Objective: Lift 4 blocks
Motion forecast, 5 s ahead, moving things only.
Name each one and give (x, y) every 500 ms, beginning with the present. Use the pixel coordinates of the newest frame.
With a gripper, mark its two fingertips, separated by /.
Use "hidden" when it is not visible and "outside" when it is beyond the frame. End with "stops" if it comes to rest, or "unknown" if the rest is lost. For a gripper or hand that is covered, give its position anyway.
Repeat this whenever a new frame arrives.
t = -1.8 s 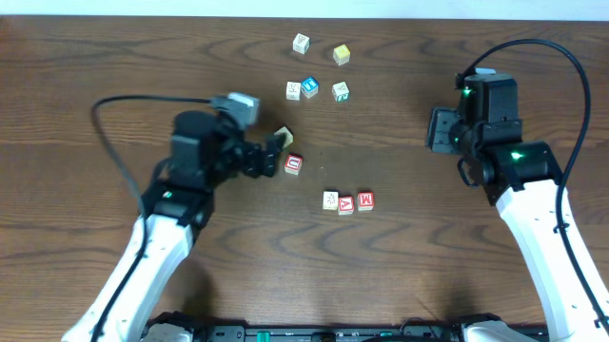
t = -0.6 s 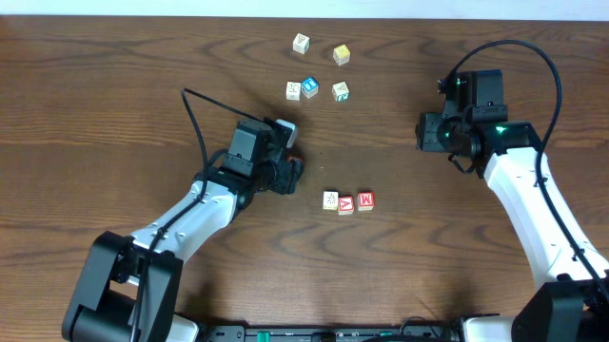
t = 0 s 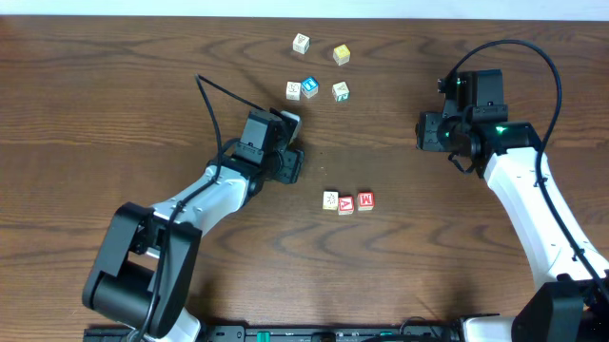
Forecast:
robot's left gripper: (277, 147)/(302, 156) (282, 160)/(300, 167) (280, 158)/(296, 165) (285, 157)/(293, 161) (285, 161)/(294, 165) (293, 166)/(302, 170) (286, 171)/(296, 174) (305, 187)/(315, 189) (304, 197)/(314, 198) (311, 205)/(321, 206) (313, 199)/(323, 200)

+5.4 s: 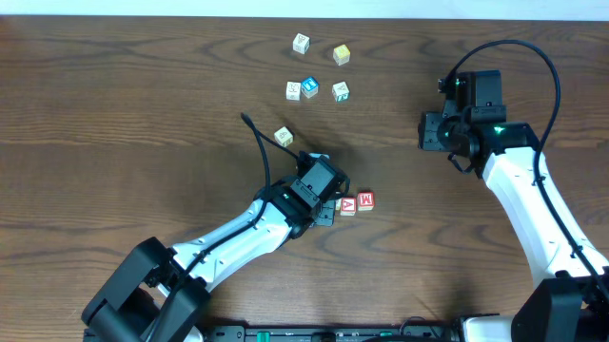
robot's left gripper: (314, 199)/(324, 200) (311, 199)/(326, 200) (308, 196)/(324, 198) (300, 186)/(301, 186) (293, 185)/(294, 185) (294, 185)/(296, 185) (297, 187)/(299, 187) (301, 184)/(303, 184) (298, 193)/(300, 193) (299, 193)/(300, 193) (304, 193)/(306, 193)
robot's right gripper: (421, 127)/(444, 129) (421, 127)/(444, 129) (421, 127)/(444, 129) (421, 127)/(444, 129) (422, 129)/(439, 131) (407, 173)/(409, 173) (394, 187)/(397, 188) (387, 198)/(387, 198) (376, 199)/(377, 199) (367, 201)/(369, 201) (368, 201)/(370, 200)

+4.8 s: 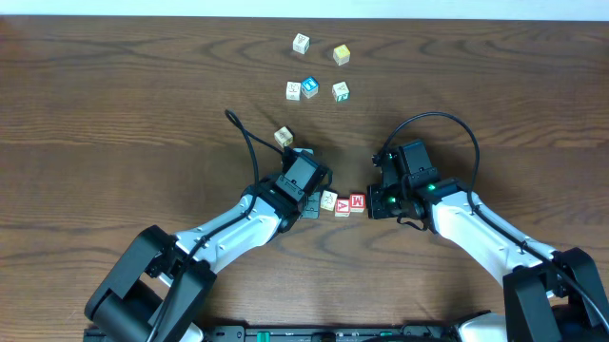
robot's left gripper: (303, 192)/(304, 192) (305, 193)/(306, 193) (304, 191)/(305, 191) (303, 191)/(305, 191) (303, 190)/(304, 190) (278, 176)/(280, 176) (263, 170)/(265, 170) stops
robot's right gripper: (368, 201)/(369, 201) (368, 200)/(371, 200) (370, 201)/(372, 200) (372, 206)/(372, 206) (357, 224)/(357, 224) (352, 223)/(352, 223) (345, 223)/(345, 223) (346, 219)/(346, 219) (345, 216)/(345, 216) (344, 214)/(344, 214) (347, 225)/(347, 225)

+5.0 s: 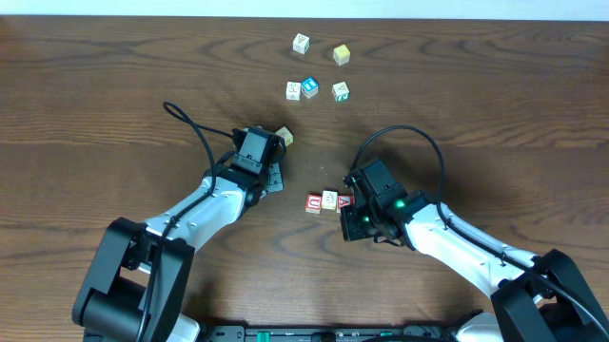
robot's left gripper: (263, 170)/(264, 170) (263, 170)/(265, 170) (263, 170)/(264, 170) (263, 170)/(265, 170) (263, 170)/(265, 170) (263, 170)/(264, 170) (263, 170)/(264, 170) (263, 170)/(265, 170) (268, 172)/(269, 172) (288, 181)/(289, 181) (305, 192)/(306, 192)
robot's right gripper: (347, 225)/(347, 225) (354, 223)/(354, 223) (341, 196)/(342, 195) (335, 178)/(335, 178) (331, 175)/(331, 175) (325, 184)/(325, 184) (325, 189)/(325, 189) (325, 188)/(325, 188) (344, 157)/(344, 157) (396, 168)/(396, 168) (389, 184)/(389, 184)

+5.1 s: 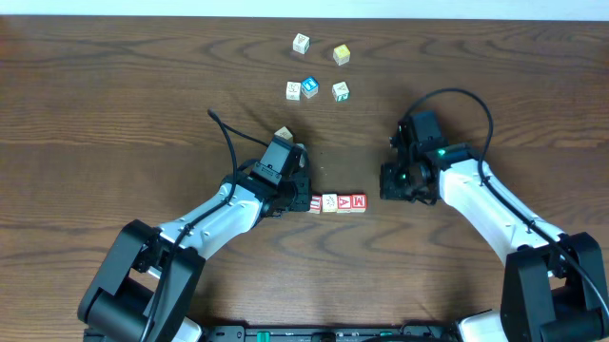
robot's right gripper: (388, 190)/(388, 190) (386, 203)/(386, 203) (384, 200)/(384, 200) (371, 205)/(371, 205) (368, 206)/(368, 206) (372, 202)/(372, 202) (372, 200)/(372, 200) (374, 207)/(374, 207) (366, 205)/(366, 205) stops

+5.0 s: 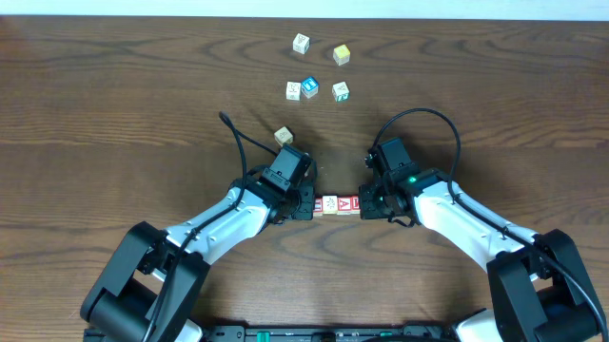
red U letter block: (315, 206) (315, 206) (312, 207) (313, 205) (314, 206) (312, 203) (311, 202) (311, 200) (309, 198) stops
red A letter block: (344, 205) (344, 205) (342, 206) (343, 204) (343, 203) (341, 201) (340, 200) (340, 199) (340, 196) stops
red M letter block: (359, 205) (358, 204) (355, 205) (356, 203) (356, 202) (355, 199) (354, 199) (354, 198) stops
robot's right gripper: (369, 205)/(369, 205) (368, 206)/(368, 206) (363, 204)/(363, 204) (364, 202)/(364, 202) (362, 200)/(362, 200) (361, 199)/(361, 199) (360, 198)/(360, 198) stops

